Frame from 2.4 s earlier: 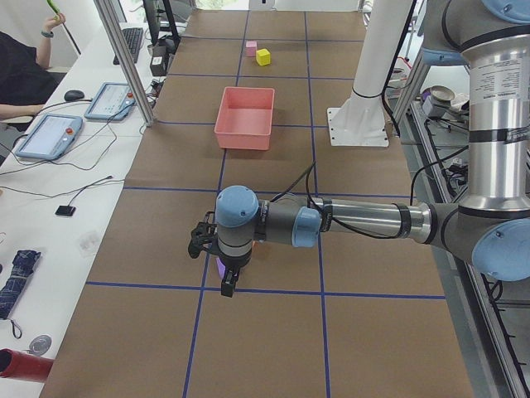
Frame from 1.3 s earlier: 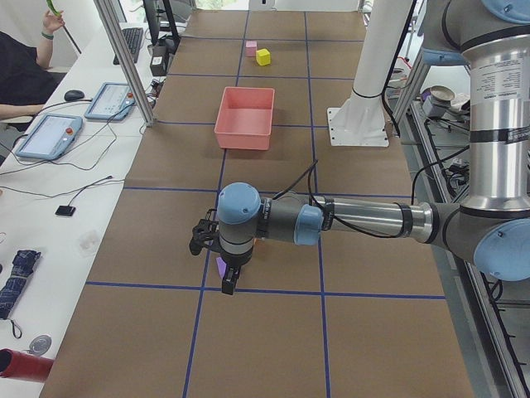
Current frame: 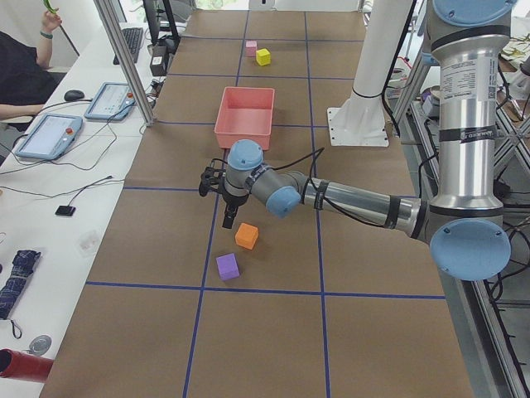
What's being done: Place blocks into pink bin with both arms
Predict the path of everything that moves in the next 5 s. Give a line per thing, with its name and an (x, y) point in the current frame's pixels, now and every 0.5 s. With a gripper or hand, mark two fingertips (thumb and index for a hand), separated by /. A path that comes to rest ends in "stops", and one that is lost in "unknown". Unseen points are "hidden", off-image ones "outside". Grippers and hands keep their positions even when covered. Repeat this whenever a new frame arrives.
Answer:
orange block: (247, 235) (247, 235) (247, 235) (247, 235) (247, 235) (248, 235) (242, 191) (235, 143) (253, 101) (256, 101) (256, 108)
robot's left gripper: (226, 225)/(233, 202) (228, 236)/(235, 214) (231, 239)/(238, 217) (234, 238)/(241, 218) (240, 244)/(248, 225) (245, 242)/(250, 227) (243, 213)/(247, 198) (234, 142)/(234, 128) (249, 103)/(247, 91) (259, 105)/(257, 94) (254, 103)/(252, 91)
robot's right gripper: (265, 4)/outside (265, 4)/outside (265, 4)/outside (265, 4)/outside (265, 5)/outside (265, 5)/outside (259, 7)/(258, 1) (243, 17)/(245, 11) (247, 31)/(247, 25) (250, 43)/(249, 36) (253, 50)/(250, 43)

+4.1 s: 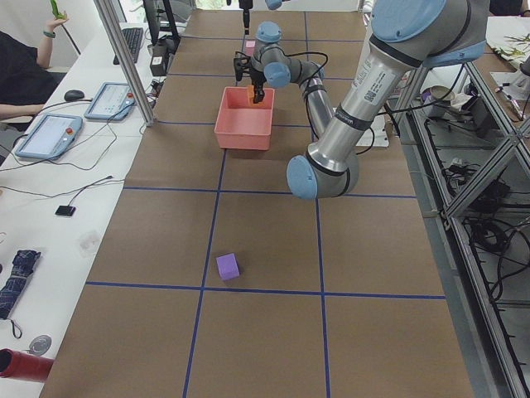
orange block: (256, 95) (256, 102) (256, 110) (257, 117) stops
yellow block: hidden hidden hidden hidden hidden hidden hidden hidden hidden (240, 57) (239, 78)
green-handled reacher stick: (69, 35) (67, 33) (66, 31) (64, 29) (67, 29) (71, 30) (75, 30) (84, 37) (89, 41) (93, 43) (96, 42)
human hand on the right: (59, 18)/(66, 16) (51, 18)/(58, 16) (43, 18)/(50, 16) (35, 17)/(42, 17) (36, 24)/(43, 22) (38, 31)/(45, 29) (40, 38)/(47, 35) (47, 52)/(55, 51) (53, 59)/(60, 61) (57, 64)/(62, 66) (63, 59)/(68, 62)
robot's left gripper: (252, 103)/(251, 91) (259, 105)/(257, 94) (253, 103)/(251, 89) (252, 104)/(249, 89) (252, 105)/(249, 90) (253, 106)/(250, 91) (251, 102)/(249, 87) (236, 106)/(236, 91) (215, 147)/(220, 130) (198, 199)/(209, 181) (197, 242)/(206, 220)
robot's right gripper: (247, 33)/(247, 27) (251, 44)/(249, 38) (253, 51)/(250, 43) (258, 53)/(253, 46) (263, 57)/(258, 50) (267, 59)/(263, 52) (266, 59)/(263, 54) (259, 47)/(256, 44) (244, 43)/(244, 40) (243, 61)/(245, 59) (246, 82)/(248, 78)

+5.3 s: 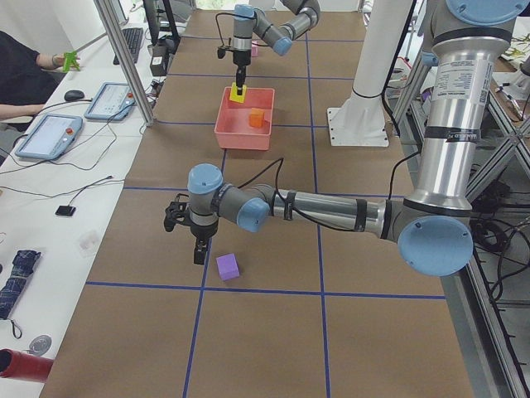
purple block: (228, 266) (228, 266) (228, 266) (228, 266) (228, 267) (228, 267) (221, 239) (214, 208) (214, 173) (224, 132) (234, 91)
yellow block: (238, 93) (235, 99) (236, 112) (236, 119) stops
green-handled reacher stick: (98, 41) (101, 40) (107, 43) stops
human hand on the right: (68, 56)/(73, 60) (72, 58)/(78, 62) (53, 76)/(60, 79) (40, 91)/(45, 93) (38, 100)/(40, 104) (35, 109)/(34, 114) stops
robot's left gripper: (200, 260)/(207, 236) (207, 274)/(208, 248) (215, 271)/(213, 247) (223, 275)/(221, 251) (228, 276)/(225, 253) (229, 276)/(227, 258) (226, 268)/(225, 255) (216, 230)/(214, 218) (210, 163)/(208, 152) (227, 108)/(222, 99) (237, 91)/(231, 83)
robot's right gripper: (241, 94)/(243, 90) (237, 104)/(239, 99) (236, 103)/(240, 98) (230, 91)/(235, 87) (220, 67)/(225, 63) (219, 49)/(222, 43) (223, 31)/(223, 24) (236, 28)/(233, 19) (243, 35)/(241, 27) (246, 43)/(244, 36) (248, 48)/(247, 41)

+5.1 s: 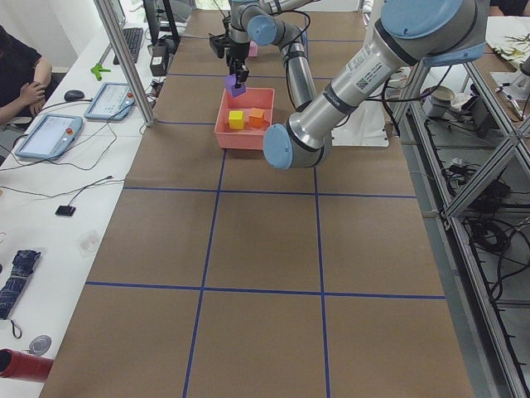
purple block: (235, 85) (238, 87) (241, 88) (240, 88) (238, 87) (237, 91) (239, 99) (239, 106) (239, 106) (239, 106) hidden
human hand on the right: (35, 109)/(34, 115) (36, 109)/(35, 115) (36, 108)/(35, 114) (33, 106)/(31, 111) (27, 103)/(25, 108) (25, 103)/(22, 108) (25, 106)/(24, 111) stops
robot's left gripper: (237, 90)/(232, 82) (242, 88)/(237, 81) (245, 90)/(239, 83) (245, 92)/(240, 85) (244, 90)/(238, 83) (239, 91)/(234, 83) (243, 94)/(237, 85) (244, 91)/(236, 78) (237, 92)/(232, 79) (223, 120)/(224, 106) (211, 146)/(216, 131)
robot's right gripper: (249, 49)/(248, 41) (251, 49)/(250, 42) (252, 48)/(251, 41) (255, 48)/(254, 40) (256, 48)/(254, 41) (255, 48)/(254, 41) (255, 48)/(254, 43) (251, 42)/(250, 37) (243, 28)/(242, 26) (233, 29)/(234, 28) (235, 50)/(237, 49)

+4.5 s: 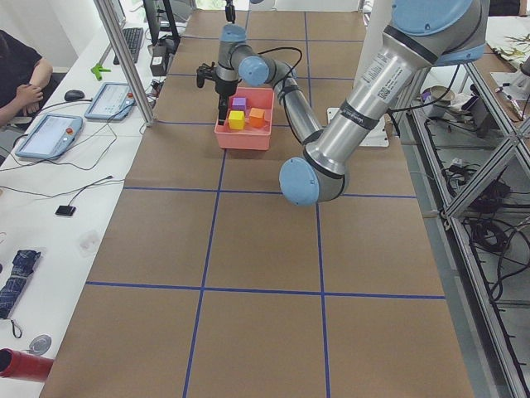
pink block: hidden hidden hidden (246, 100) (247, 109) (248, 119) (249, 128) stops
robot's left gripper: (223, 121)/(224, 106) (211, 147)/(216, 132) (208, 169)/(216, 153) (207, 179)/(215, 162) (209, 200)/(217, 181) (216, 224)/(223, 203) (221, 248)/(232, 226) (227, 271)/(237, 246) (233, 291)/(242, 263) stops
robot's right gripper: (233, 29)/(234, 28) (235, 51)/(237, 49) (242, 84)/(243, 81) (247, 100)/(249, 97) (248, 99)/(251, 94) (247, 82)/(250, 74) (243, 49)/(242, 40) (250, 24)/(246, 17) (252, 12)/(248, 5) (258, 8)/(256, 1) (260, 8)/(257, 2)

